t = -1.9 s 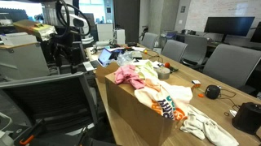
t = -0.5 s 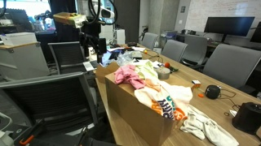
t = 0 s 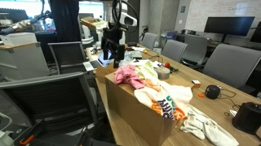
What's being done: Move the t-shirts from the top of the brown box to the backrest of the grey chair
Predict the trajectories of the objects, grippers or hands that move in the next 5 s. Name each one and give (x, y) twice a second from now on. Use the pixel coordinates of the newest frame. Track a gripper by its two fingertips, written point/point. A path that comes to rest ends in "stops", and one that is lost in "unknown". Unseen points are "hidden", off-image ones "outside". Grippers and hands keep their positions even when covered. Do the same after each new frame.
peach printed t-shirt: (164, 99) (164, 99) (164, 99) (164, 99) (166, 100) (167, 100) (169, 101) (170, 100) (169, 97) (154, 82) (121, 72)
pink t-shirt: (128, 76) (128, 76) (128, 76) (129, 76) (129, 79) (130, 79) (130, 80) (130, 80) (130, 77) (124, 74) (108, 64)
gripper: (116, 68)/(107, 61) (127, 81)/(120, 71) (139, 88)/(135, 77) (143, 99)/(142, 88) (144, 108)/(144, 96) (147, 110)/(149, 97) (148, 104)/(149, 98) (149, 99)/(149, 98) (151, 85)/(151, 83) (141, 52)/(141, 51) (109, 31)/(108, 30)

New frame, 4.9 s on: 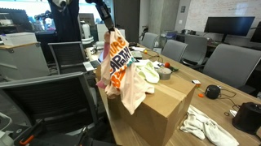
peach printed t-shirt: (124, 73) (101, 67) (86, 55) (79, 46) (73, 37) (66, 31) (57, 30) (50, 29) (48, 34) (48, 42) (49, 47)
pink t-shirt: (110, 65) (92, 60) (90, 54) (80, 47) (69, 40) (59, 35) (47, 36) (37, 39) (32, 43) (32, 48) (33, 54)
gripper: (114, 33)/(113, 32) (85, 23)/(84, 23) (73, 12)/(72, 11) outside outside outside outside outside outside outside (28, 8)/(27, 8)

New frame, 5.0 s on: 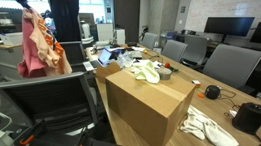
peach printed t-shirt: (49, 47) (57, 53) (64, 57) (65, 56) (66, 56) (66, 62) (66, 67) (66, 73) (65, 78) (67, 84) (71, 88)
pink t-shirt: (33, 54) (42, 58) (50, 62) (49, 61) (49, 61) (50, 67) (50, 71) (50, 74) (50, 76) (51, 79) (54, 81)
gripper: (28, 8)/(27, 8) (42, 22)/(40, 22) (52, 33)/(51, 32) (52, 25)/(51, 25) (54, 30)/(52, 30) (53, 45)/(52, 45) (54, 53)/(53, 53) (54, 66)/(53, 66) (54, 78)/(53, 78) (59, 93)/(58, 92) (65, 102)/(64, 101)

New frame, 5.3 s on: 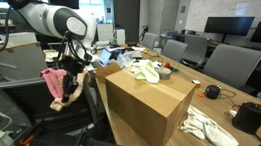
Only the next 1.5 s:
gripper: (66, 102)/(65, 101) (70, 101)/(66, 97) (79, 93)/(73, 85) (85, 72)/(80, 63)

